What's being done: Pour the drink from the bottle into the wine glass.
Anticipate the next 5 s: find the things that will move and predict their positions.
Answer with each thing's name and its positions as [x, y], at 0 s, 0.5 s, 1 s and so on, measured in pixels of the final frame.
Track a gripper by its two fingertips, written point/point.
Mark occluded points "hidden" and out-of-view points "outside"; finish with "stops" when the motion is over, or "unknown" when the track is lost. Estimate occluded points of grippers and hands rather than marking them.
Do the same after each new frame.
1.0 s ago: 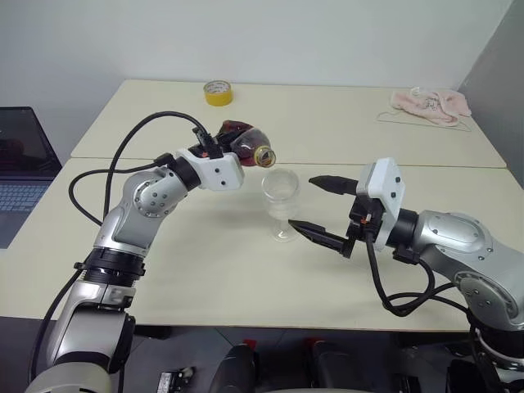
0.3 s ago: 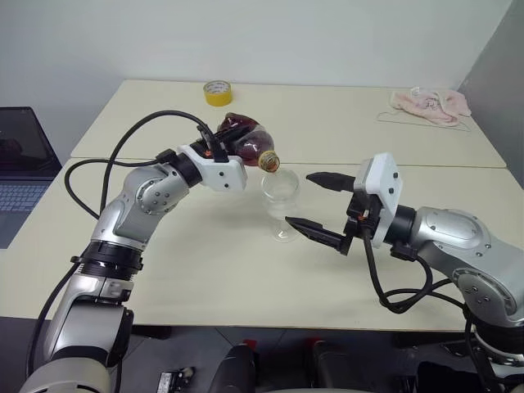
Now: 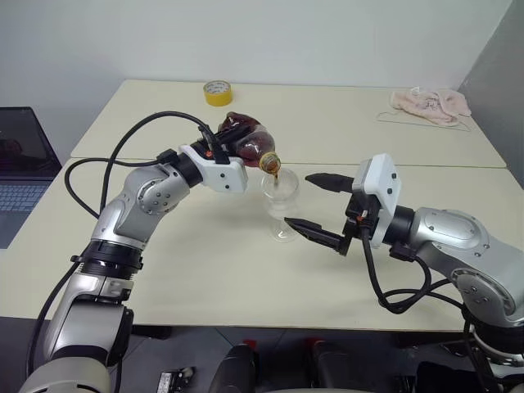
plastic bottle of dark drink: [248, 140] [247, 139] [249, 140] [249, 139] [249, 140] [249, 149] [209, 146] [179, 165] [176, 183] [175, 179] [175, 179]
left gripper: [251, 126]/[242, 150] [251, 125]/[242, 149] [251, 125]/[242, 149] [251, 124]/[242, 149] [252, 125]/[242, 149] [252, 135]/[244, 159] [196, 144]/[218, 156] [163, 168]/[191, 169] [160, 185]/[189, 181] [156, 183]/[196, 185] [141, 188]/[194, 189]
right gripper: [305, 178]/[284, 219] [305, 179]/[284, 219] [305, 184]/[285, 223] [309, 180]/[289, 221] [318, 183]/[298, 224] [313, 175]/[293, 218] [307, 177]/[289, 221] [297, 176]/[280, 221] [295, 172]/[277, 215] [297, 180]/[279, 223] [305, 188]/[287, 228]

